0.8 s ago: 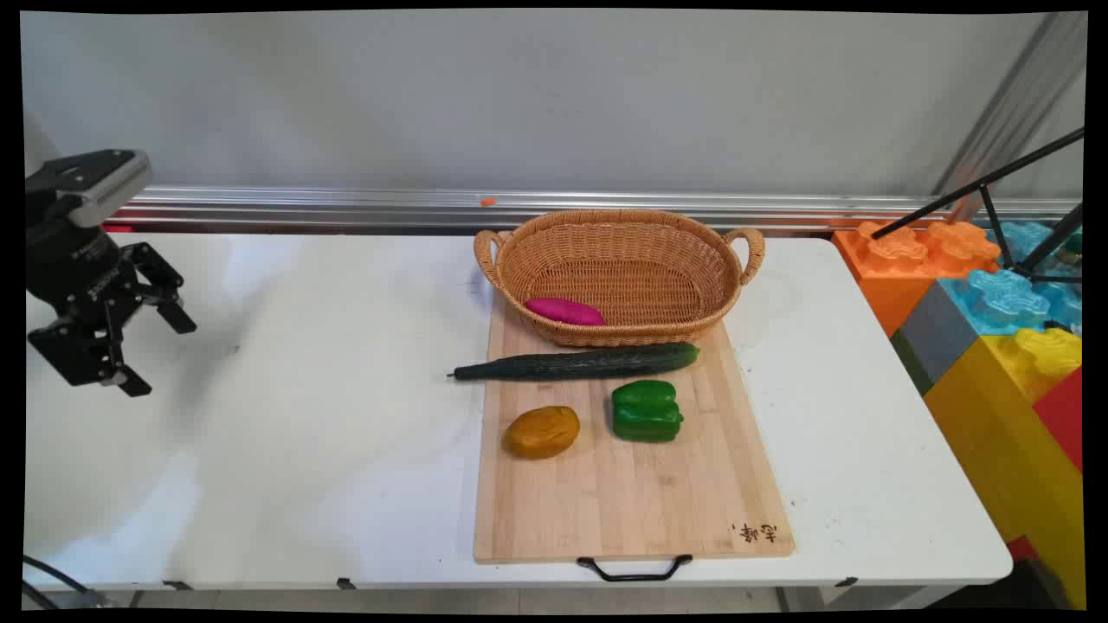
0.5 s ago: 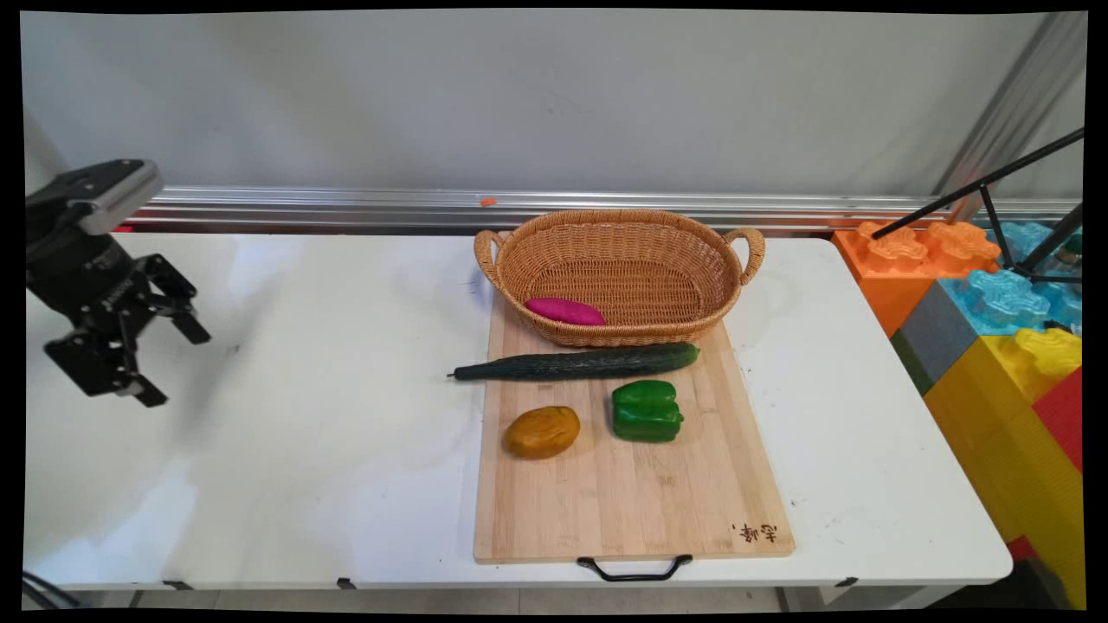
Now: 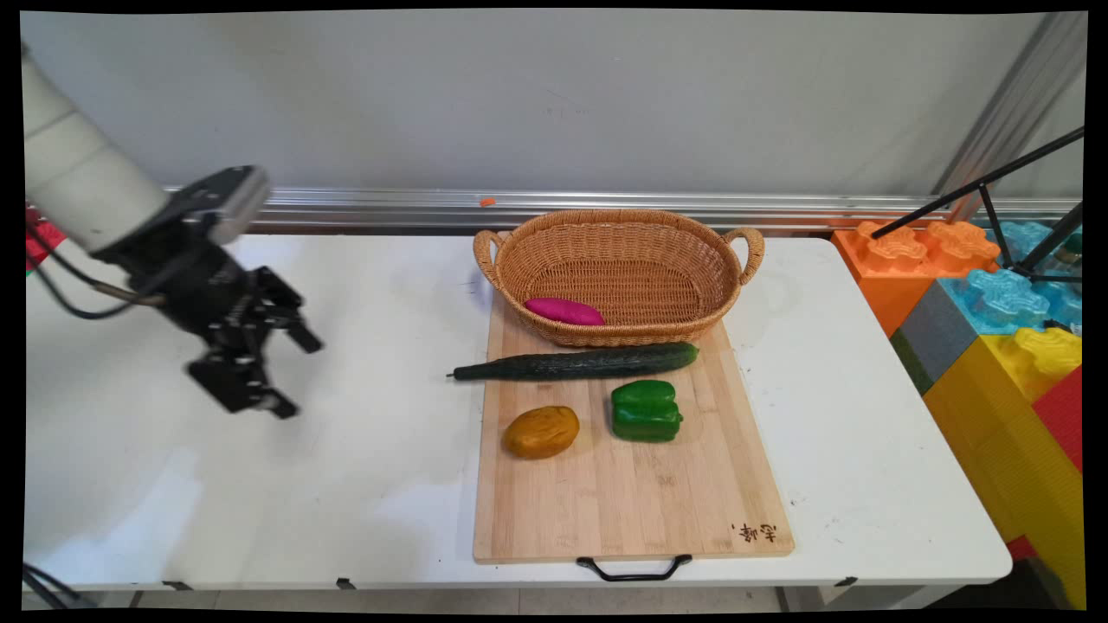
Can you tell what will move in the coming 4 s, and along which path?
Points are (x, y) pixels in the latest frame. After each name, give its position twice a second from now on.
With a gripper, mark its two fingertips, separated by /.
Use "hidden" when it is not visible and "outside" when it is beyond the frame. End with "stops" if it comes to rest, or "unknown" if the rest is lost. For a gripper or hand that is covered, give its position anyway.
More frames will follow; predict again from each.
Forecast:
yellow-brown potato: (542, 431) (542, 431) (542, 431) (544, 429) (554, 422) (565, 411) (595, 348) (625, 285) (648, 239)
gripper: (293, 412)/(317, 346) (402, 424)/(414, 359) (494, 436)/(493, 373) (530, 447)/(521, 385) (549, 439)/(537, 389) (568, 428)/(554, 389) (602, 366)/(588, 330) (635, 304)/(621, 270) (660, 258)/(646, 227)

